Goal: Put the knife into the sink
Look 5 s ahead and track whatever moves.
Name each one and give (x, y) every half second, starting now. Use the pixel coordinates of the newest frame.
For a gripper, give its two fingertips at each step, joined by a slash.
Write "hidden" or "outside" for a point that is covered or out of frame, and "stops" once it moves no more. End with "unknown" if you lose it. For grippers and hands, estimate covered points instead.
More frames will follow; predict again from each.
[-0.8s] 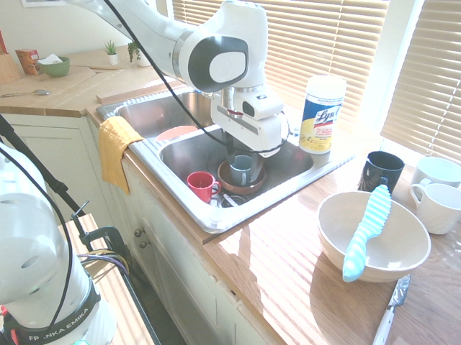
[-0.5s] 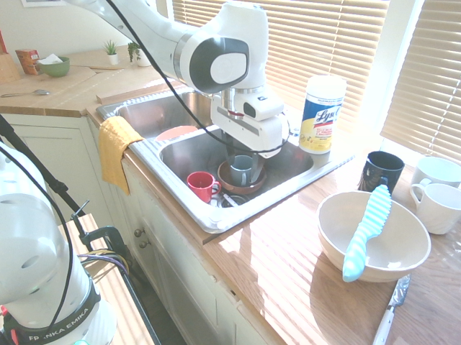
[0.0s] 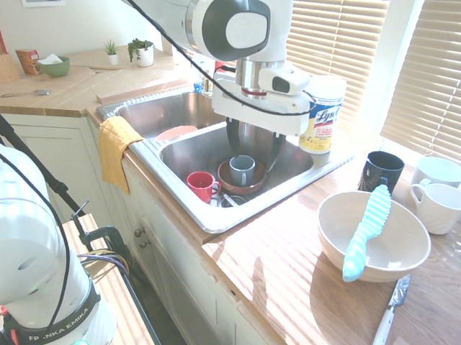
light blue plastic knife: (367, 232) (367, 232) (367, 232) (367, 232) (367, 232) (363, 229) (364, 207) (338, 158) (276, 134) (242, 148) (240, 174)
gripper: (272, 168)/(241, 156) (331, 188)/(286, 177) (373, 233)/(323, 215) (381, 245)/(334, 225) (381, 244)/(339, 225) (367, 238)/(348, 230) (373, 229)/(364, 225) (353, 166)/(344, 164) (265, 135)/(259, 133) (244, 158)/(240, 156) (243, 179)/(239, 176)

